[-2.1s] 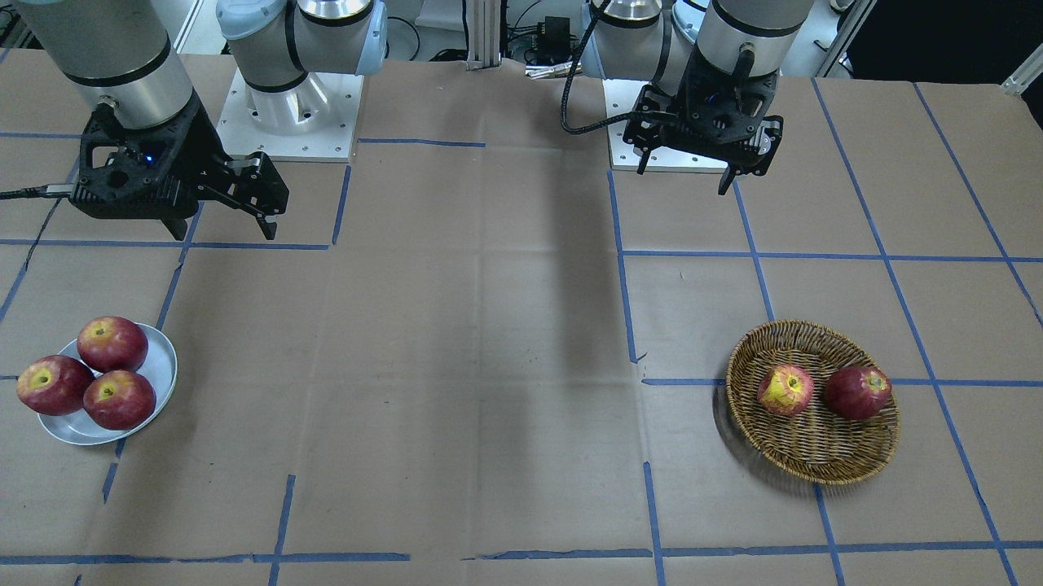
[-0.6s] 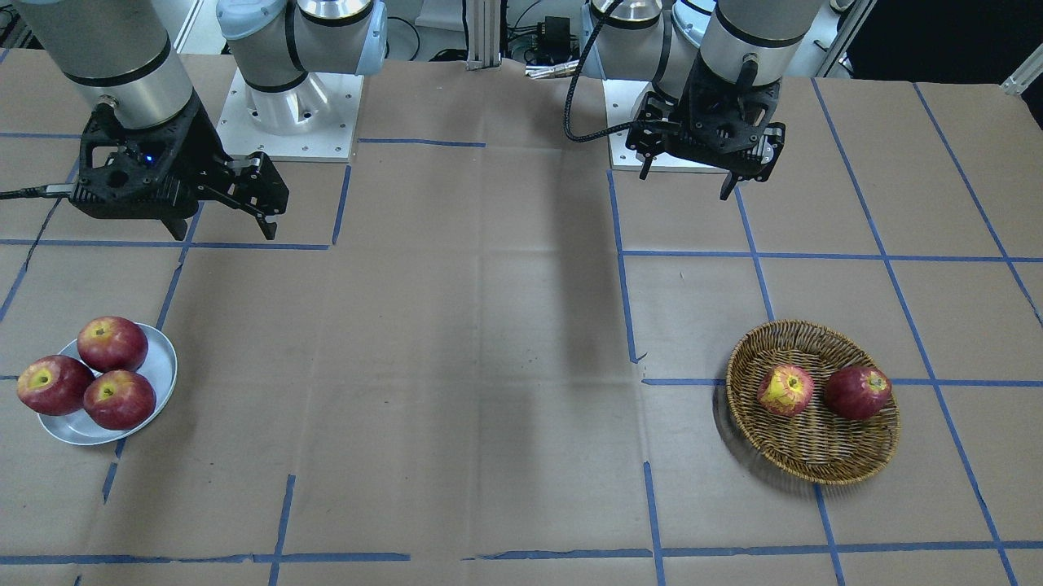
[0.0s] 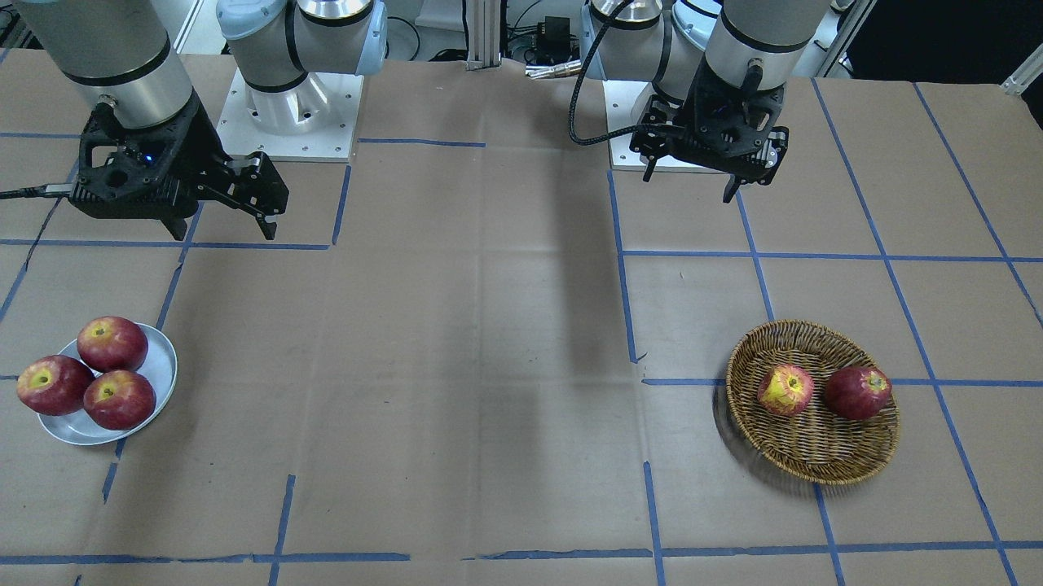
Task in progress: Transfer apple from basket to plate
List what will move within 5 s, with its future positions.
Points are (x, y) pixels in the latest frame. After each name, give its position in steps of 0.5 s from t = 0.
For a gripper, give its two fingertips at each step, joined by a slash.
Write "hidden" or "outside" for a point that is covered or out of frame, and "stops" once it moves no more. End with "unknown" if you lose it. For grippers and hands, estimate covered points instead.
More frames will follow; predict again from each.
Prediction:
red-yellow apple: (785, 389) (785, 389) (785, 390) (785, 391) (784, 392) (731, 386) (668, 378) (605, 371) (561, 373) (521, 377) (482, 381)
robot's left gripper: (728, 204)/(656, 186) (790, 263)/(719, 245) (830, 353)/(767, 328) (829, 384)/(771, 360) (814, 402)/(762, 379) (797, 399)/(765, 385) (756, 388)/(720, 375) (632, 380)/(595, 374) (532, 383)/(498, 380) (503, 390)/(469, 388) (510, 373)/(449, 368)

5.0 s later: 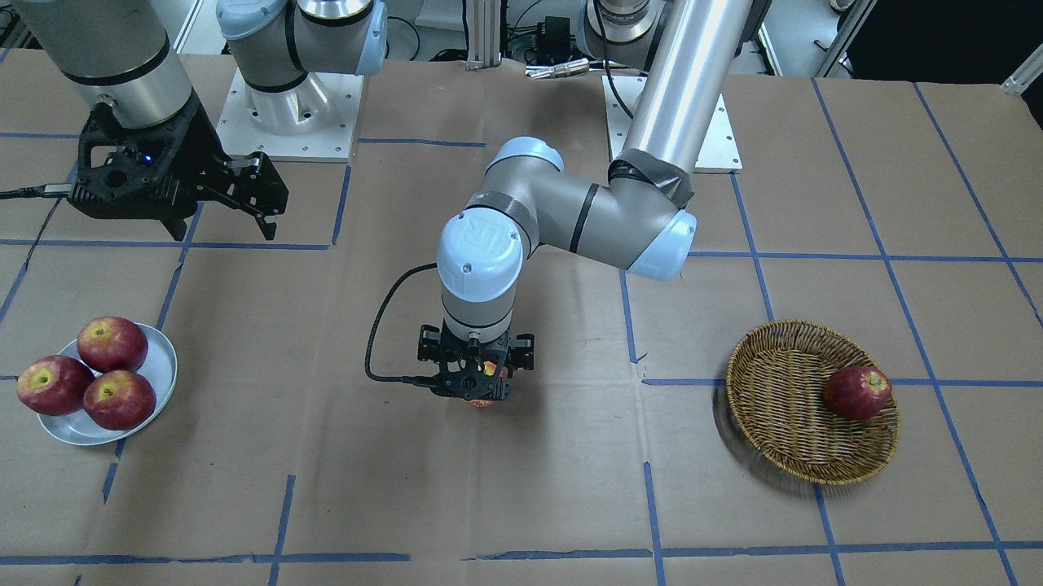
red-yellow apple: (482, 381) (482, 381) (482, 381) (482, 381) (482, 381) (482, 381) (472, 381) (449, 381) (372, 376) (248, 368) (124, 359)
robot's left gripper: (509, 375)/(448, 370) (606, 306)/(536, 294) (731, 201)/(654, 184) (794, 172)/(716, 154) (789, 172)/(712, 154) (764, 166)/(687, 147) (767, 161)/(689, 142) (771, 164)/(693, 147) (779, 161)/(699, 144) (779, 174)/(699, 157) (778, 173)/(698, 156)
robot's right gripper: (270, 234)/(187, 234) (270, 234)/(187, 234) (289, 237)/(207, 237) (424, 293)/(352, 290) (508, 334)/(446, 331) (514, 358)/(456, 355) (510, 384)/(467, 382) (473, 382)/(437, 381) (293, 351)/(250, 352) (117, 339)/(73, 346) (96, 348)/(55, 357)

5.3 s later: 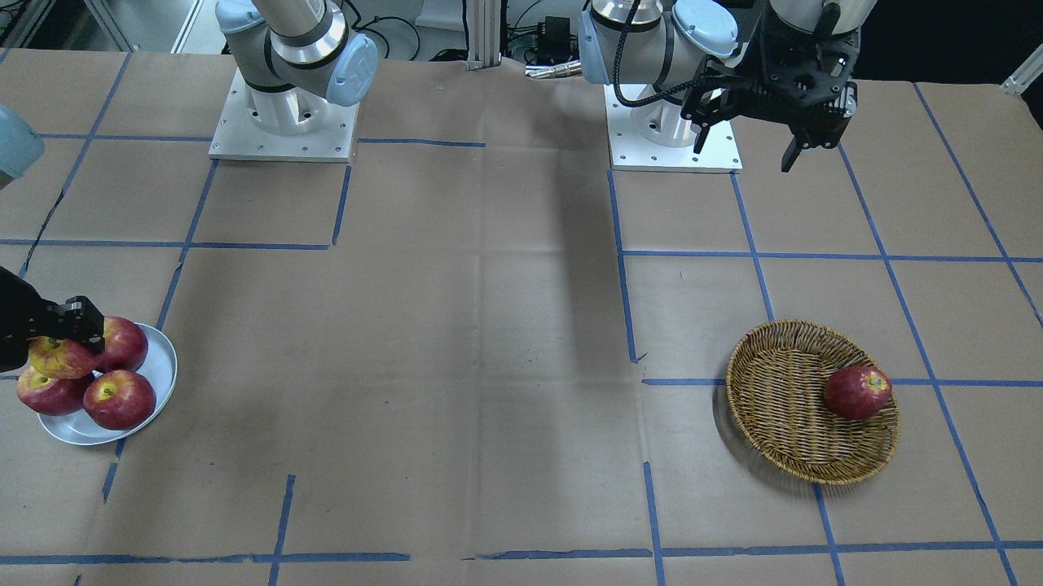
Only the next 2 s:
robot's right gripper: (97, 349)/(56, 358) (87, 345)/(13, 361) (76, 305)/outside (201, 227)/(116, 230) (277, 207)/(194, 208)

